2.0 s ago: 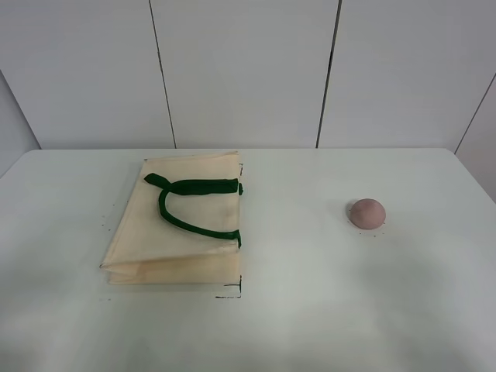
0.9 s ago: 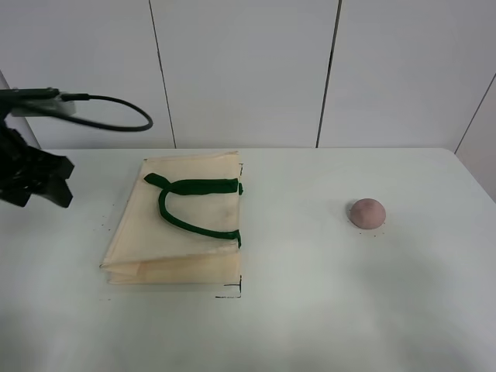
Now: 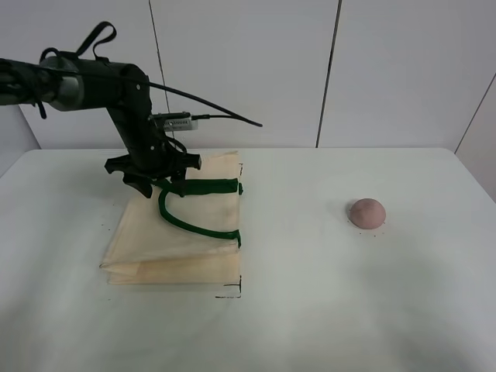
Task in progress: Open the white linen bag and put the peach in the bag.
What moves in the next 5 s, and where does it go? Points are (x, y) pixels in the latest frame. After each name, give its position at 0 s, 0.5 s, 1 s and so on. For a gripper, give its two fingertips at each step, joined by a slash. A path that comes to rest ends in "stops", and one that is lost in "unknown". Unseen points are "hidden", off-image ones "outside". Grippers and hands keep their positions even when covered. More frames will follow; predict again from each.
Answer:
white linen bag with green handles: (180, 221) (180, 221) (180, 221) (177, 221) (176, 218) (179, 211) (185, 205) stops
pink peach: (367, 214) (367, 214) (367, 214) (367, 214) (367, 214) (367, 214) (367, 214) (367, 214) (367, 214) (367, 214) (355, 189)
left gripper: (148, 198)/(182, 196) (145, 210)/(176, 209) (146, 216)/(176, 215) (162, 204)/(168, 204) (154, 146)/(161, 145) (155, 80)/(162, 81) (157, 66)/(164, 67) (156, 66)/(163, 67) (156, 66)/(163, 67) (156, 66)/(163, 67) (153, 59)/(160, 60)
right gripper: outside outside outside outside outside outside outside (384, 191)/(438, 185) (355, 209)/(399, 204) (356, 216)/(386, 210) (350, 192)/(370, 185)

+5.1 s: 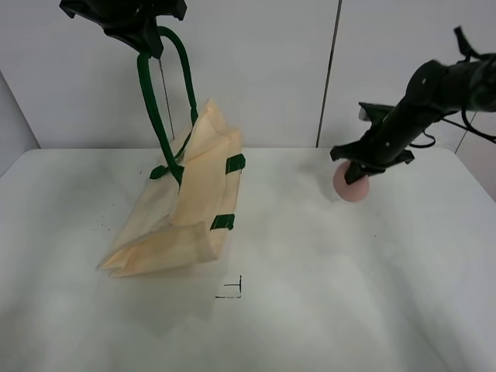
white linen bag with green handles: (183, 201) (186, 199) (186, 199) (188, 201) (191, 203) (191, 203) (191, 203) (191, 203) (191, 203) (192, 209) (194, 222)
pink peach: (351, 181) (267, 148) (217, 167) (207, 189) (205, 203) (205, 203) (205, 203) (205, 203) (205, 203) (209, 204) (216, 205)
left gripper: (152, 57)/(159, 58) (151, 56)/(158, 57) (150, 56)/(157, 57) (151, 56)/(158, 57) (153, 56)/(160, 57) (153, 56)/(160, 57) (153, 56)/(160, 57) (153, 56)/(160, 57) (153, 56)/(160, 57) (160, 79)/(167, 81) (174, 141)/(187, 142)
right gripper: (348, 184)/(366, 177) (264, 150)/(283, 143) (206, 168)/(232, 162) (215, 183)/(253, 177) (271, 186)/(315, 179) (353, 178)/(400, 176) (384, 183)/(438, 182) (413, 190)/(477, 187) outside outside outside

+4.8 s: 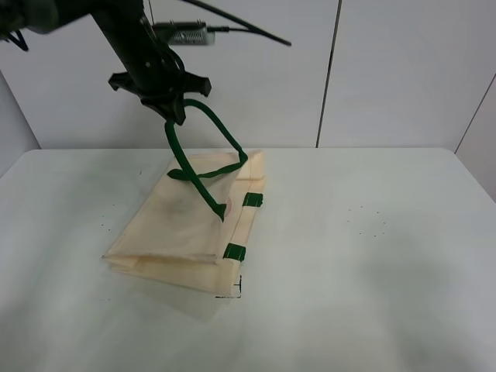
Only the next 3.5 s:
left gripper: (174, 123)/(181, 125) (172, 175)/(197, 177) (126, 167)/(159, 171) (83, 163)/(119, 164) (54, 160)/(92, 160) outside outside outside

